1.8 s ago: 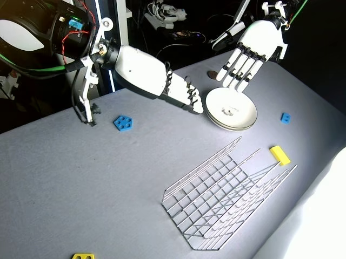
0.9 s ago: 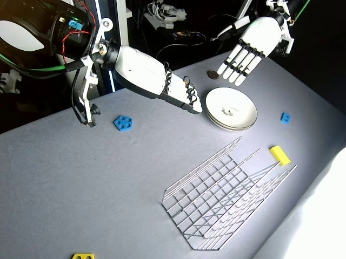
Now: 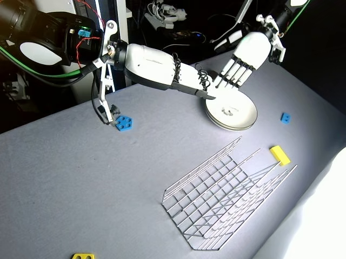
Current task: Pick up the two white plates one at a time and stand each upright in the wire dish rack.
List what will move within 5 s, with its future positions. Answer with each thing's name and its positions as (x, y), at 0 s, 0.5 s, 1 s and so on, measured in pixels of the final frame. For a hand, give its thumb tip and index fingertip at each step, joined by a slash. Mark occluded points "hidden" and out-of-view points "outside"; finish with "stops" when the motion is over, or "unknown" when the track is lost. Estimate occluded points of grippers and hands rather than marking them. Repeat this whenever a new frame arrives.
left robot hand: (165, 84)/(212, 90) (164, 85)/(213, 91) (164, 85)/(213, 91) (164, 85)/(213, 91) (164, 85)/(214, 91) (168, 96)/(213, 100) (173, 111)/(221, 101) (185, 118)/(231, 105) (198, 124)/(244, 109) (205, 128)/(249, 114) (210, 129)/(229, 116)
right robot hand: (215, 50)/(214, 85) (220, 60)/(222, 94) (223, 64)/(228, 97) (224, 65)/(229, 98) (222, 66)/(228, 99) (218, 70)/(223, 103) (212, 73)/(216, 105) stops

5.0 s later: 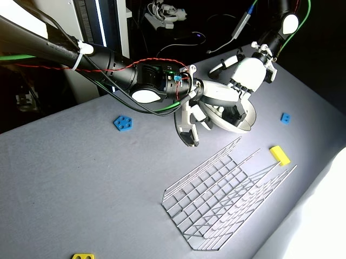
white plate: (227, 113) (231, 108) (232, 102) (235, 97) (243, 97) (251, 115) (253, 129) (244, 148) (239, 168) (236, 185) (229, 196)
left robot hand: (210, 129)/(229, 116) (215, 115)/(234, 106) (218, 105)/(237, 98) (221, 94)/(242, 91) (231, 87)/(253, 90) (239, 98)/(265, 105) (241, 109)/(268, 117) (233, 126)/(261, 135) (230, 144)/(257, 156) (228, 161)/(253, 174) (223, 172)/(245, 186)
right robot hand: (210, 74)/(215, 107) (217, 69)/(225, 104) (222, 66)/(230, 101) (227, 64)/(234, 100) (227, 70)/(240, 105) (227, 74)/(243, 108) (227, 76)/(244, 109) stops

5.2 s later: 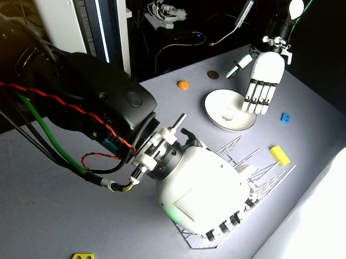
white plate: (224, 199) (227, 198) (228, 200) (232, 203) stops
white plate: (230, 110) (230, 110) (230, 110) (231, 111) (238, 111) hidden hidden (240, 111) stops
wire dish rack: (225, 195) (226, 196) (227, 197) (230, 202) stops
left robot hand: (220, 174)/(241, 189) (222, 173)/(243, 189) (232, 169)/(256, 203) (240, 165)/(277, 222) (239, 148)/(289, 231) (230, 140)/(287, 181) (218, 134)/(282, 124) (206, 126)/(277, 105) (209, 126)/(270, 107) (212, 125)/(263, 108) (216, 125)/(260, 112)

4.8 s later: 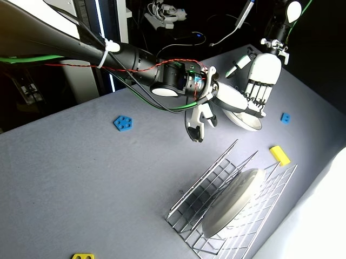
white plate: (240, 111) (239, 112) (239, 112) (236, 111) (235, 107) (240, 102) (242, 101) (238, 118) (234, 135) (230, 153) (226, 162)
left robot hand: (215, 127)/(262, 111) (218, 123)/(258, 114) (220, 121)/(251, 115) (221, 117)/(242, 113) (222, 108)/(243, 106) (227, 98)/(249, 99) (230, 93)/(253, 97) (227, 106)/(250, 111) (224, 119)/(247, 126) (220, 135)/(243, 145) (216, 146)/(238, 154)
right robot hand: (225, 77)/(241, 108) (225, 77)/(241, 109) (225, 77)/(241, 110) (229, 73)/(248, 108) (235, 67)/(259, 104) (238, 63)/(261, 99) (241, 61)/(263, 95) (240, 62)/(262, 95) (240, 63)/(261, 95) (239, 64)/(259, 98) (239, 65)/(259, 99)

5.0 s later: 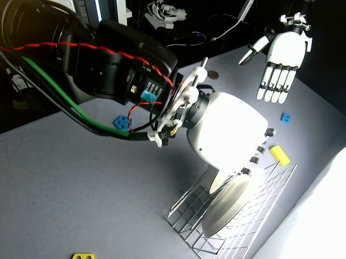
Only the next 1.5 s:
white plate: (226, 162) (223, 168) (221, 171) (221, 173)
left robot hand: (216, 146)/(238, 154) (213, 151)/(235, 161) (214, 151)/(238, 165) (220, 141)/(254, 163)

